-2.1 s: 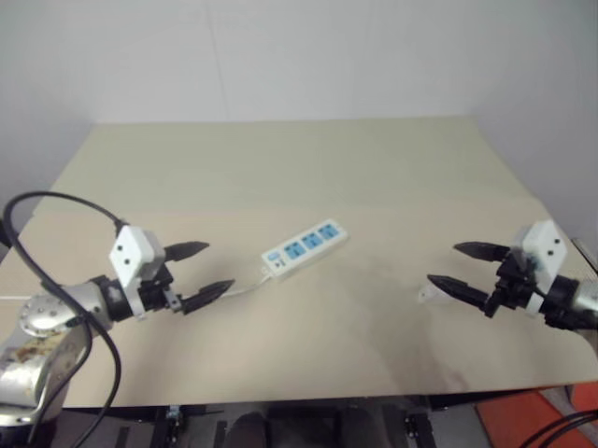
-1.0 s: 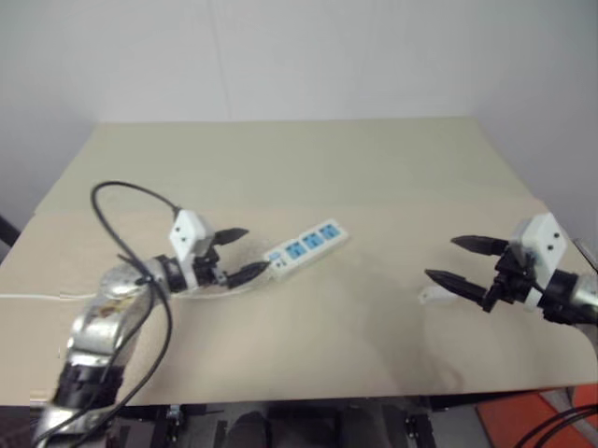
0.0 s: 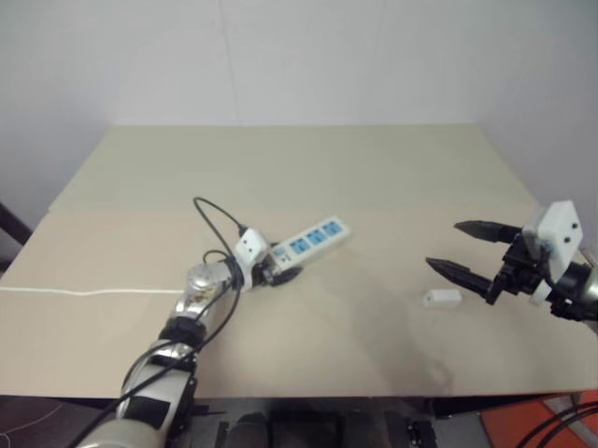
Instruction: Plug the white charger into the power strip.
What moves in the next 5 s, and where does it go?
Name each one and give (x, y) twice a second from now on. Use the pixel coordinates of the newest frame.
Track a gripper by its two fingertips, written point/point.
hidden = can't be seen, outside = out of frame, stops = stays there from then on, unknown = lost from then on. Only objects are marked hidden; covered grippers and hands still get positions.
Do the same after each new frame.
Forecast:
white power strip with blue sockets: (309, 245) (316, 260) (331, 301) (335, 302) (336, 304) (335, 308) (340, 311) (343, 312) (339, 310) stops
white charger: (442, 299) (439, 297) (439, 297) (443, 300) (442, 299) (438, 299) (412, 267) (362, 236) (332, 270) (315, 284) (311, 286)
left gripper: (283, 245)/(303, 268) (289, 257)/(304, 284) (296, 286)/(306, 322) (300, 287)/(310, 324) (301, 288)/(311, 326) (301, 291)/(311, 329) (306, 293)/(315, 332) (309, 294)/(318, 332) (305, 293)/(314, 331) (302, 293)/(311, 331) (300, 294)/(310, 332)
right gripper: (454, 225)/(425, 259) (455, 221)/(427, 257) (439, 242)/(426, 284) (438, 270)/(434, 312) (437, 284)/(434, 323) (429, 289)/(427, 316) (402, 259)/(399, 277) (352, 224)/(346, 239) (324, 257)/(318, 271) (308, 273)/(301, 288) (304, 275)/(298, 290)

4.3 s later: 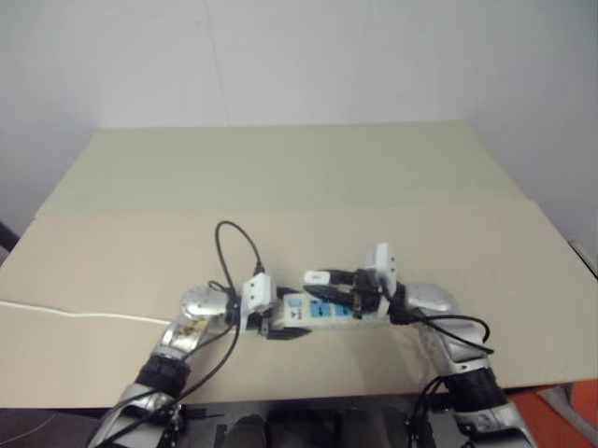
white charger: (317, 284) (313, 285) (309, 287) (310, 290) (317, 293) (318, 295) (313, 296) (311, 296) (311, 297) (313, 298) (322, 298)
left gripper: (303, 293)/(312, 331) (301, 293)/(311, 332) (299, 294)/(309, 332) (299, 295)/(309, 332) (300, 295)/(311, 333) (299, 296)/(309, 334) (294, 297)/(305, 334) (293, 297)/(304, 334) (291, 298)/(303, 338) (288, 298)/(297, 340) (285, 290)/(289, 332)
right gripper: (309, 273)/(303, 287) (306, 274)/(299, 289) (302, 276)/(296, 291) (303, 278)/(297, 296) (309, 281)/(303, 299) (310, 283)/(305, 302) (305, 284)/(299, 303) (304, 284)/(298, 302) (304, 285)/(299, 305) (306, 286)/(300, 310) (329, 288)/(328, 324)

